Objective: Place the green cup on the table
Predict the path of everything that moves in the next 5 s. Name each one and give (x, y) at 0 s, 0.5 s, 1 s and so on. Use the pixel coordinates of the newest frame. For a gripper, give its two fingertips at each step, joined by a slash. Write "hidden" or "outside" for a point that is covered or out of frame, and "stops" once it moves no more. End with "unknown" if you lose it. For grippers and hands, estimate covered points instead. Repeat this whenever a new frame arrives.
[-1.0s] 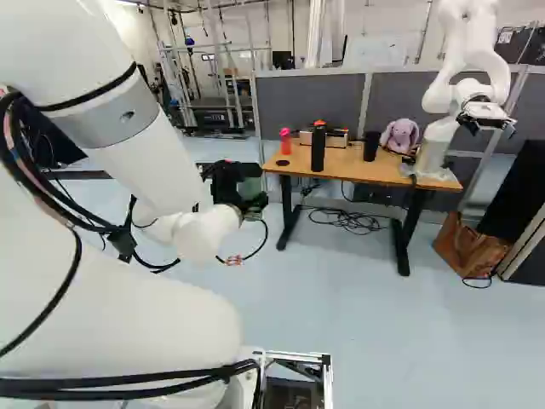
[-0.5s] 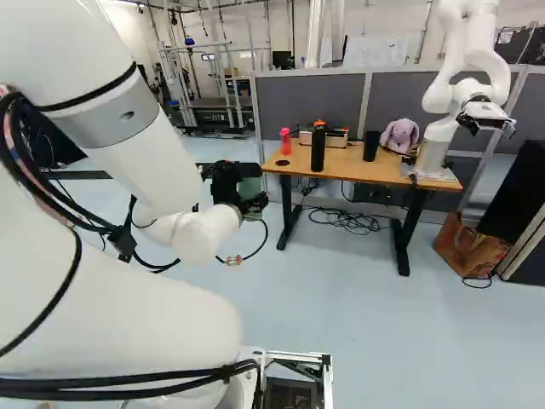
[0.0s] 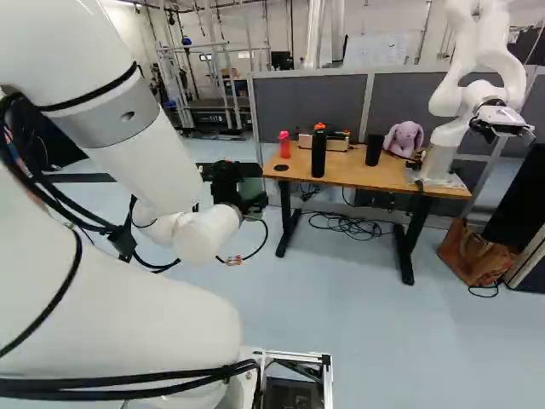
green cup: (250, 197) (250, 197) (252, 194) (257, 186) (268, 179) (279, 175) (289, 172) (295, 171) (297, 174) stops
left gripper: (241, 192)/(267, 199) (241, 192)/(267, 199) (242, 189)/(268, 196) (248, 183)/(273, 189) (259, 177)/(282, 182) (270, 172)/(292, 178) (281, 171)/(302, 176) (287, 170)/(308, 175) (290, 173)/(309, 178) (284, 176)/(313, 182) (283, 176)/(312, 182)

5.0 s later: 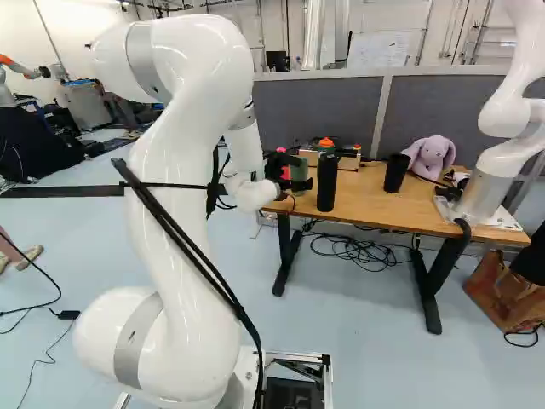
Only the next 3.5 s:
left gripper: (283, 176)/(312, 182) (273, 178)/(304, 184) (264, 179)/(296, 186) (256, 181)/(290, 188) (253, 183)/(288, 191) (248, 184)/(286, 193) (243, 187)/(283, 196) (238, 190)/(279, 200)

